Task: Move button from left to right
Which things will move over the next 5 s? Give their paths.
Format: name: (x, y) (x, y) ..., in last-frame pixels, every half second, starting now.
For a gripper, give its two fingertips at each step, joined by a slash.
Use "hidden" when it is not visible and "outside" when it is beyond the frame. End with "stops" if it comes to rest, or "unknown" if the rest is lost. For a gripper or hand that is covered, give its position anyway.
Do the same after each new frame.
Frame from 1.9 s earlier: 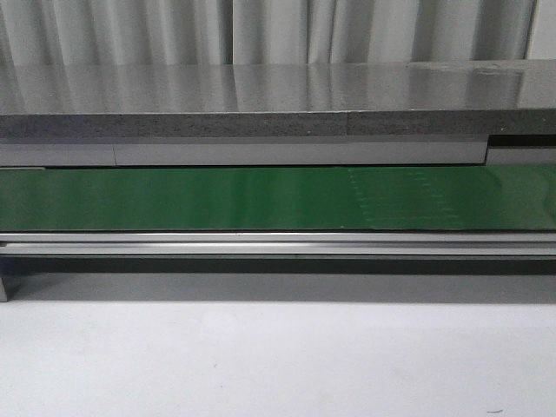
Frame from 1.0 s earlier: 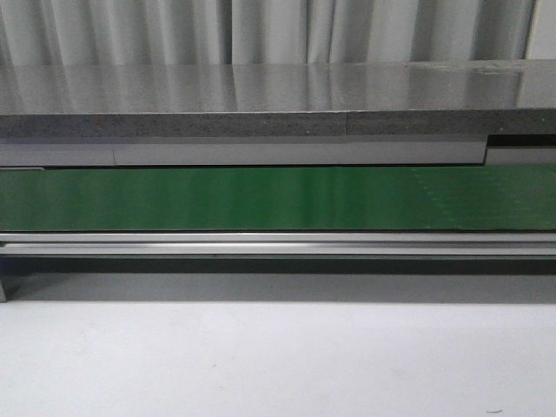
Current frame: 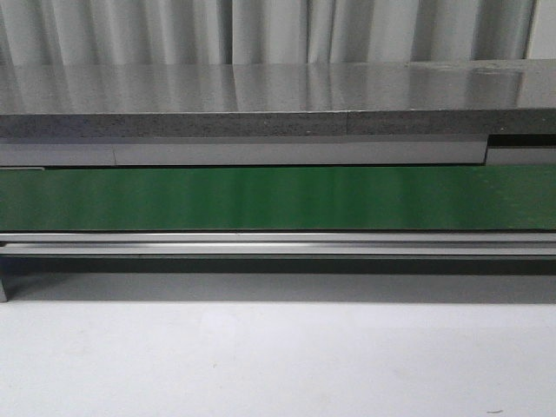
black push button with yellow cap: hidden hidden hidden hidden hidden hidden hidden hidden hidden (2, 182) (17, 184)

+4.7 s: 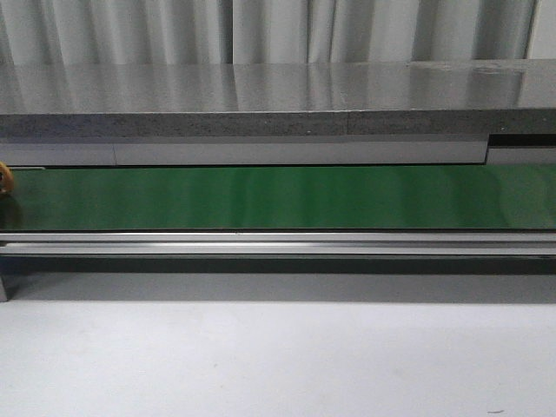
black push button with yellow cap: (2, 182) (26, 186) (51, 190) (82, 192) (122, 192) (163, 192) (206, 192) (248, 192) (289, 191) (333, 191) (376, 191)
robot's left gripper: outside outside/(5, 87) outside outside outside outside stops

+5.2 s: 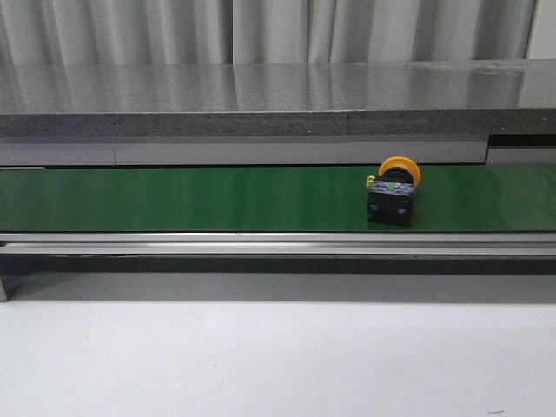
black push button with yellow cap: (394, 191) (437, 191) (481, 191) (506, 190) (537, 122) hidden hidden hidden hidden hidden hidden
robot's right gripper: outside (516, 114)/outside (461, 168)/(528, 175) (476, 209)/(523, 210) (480, 147)/(523, 148) outside outside outside outside outside outside

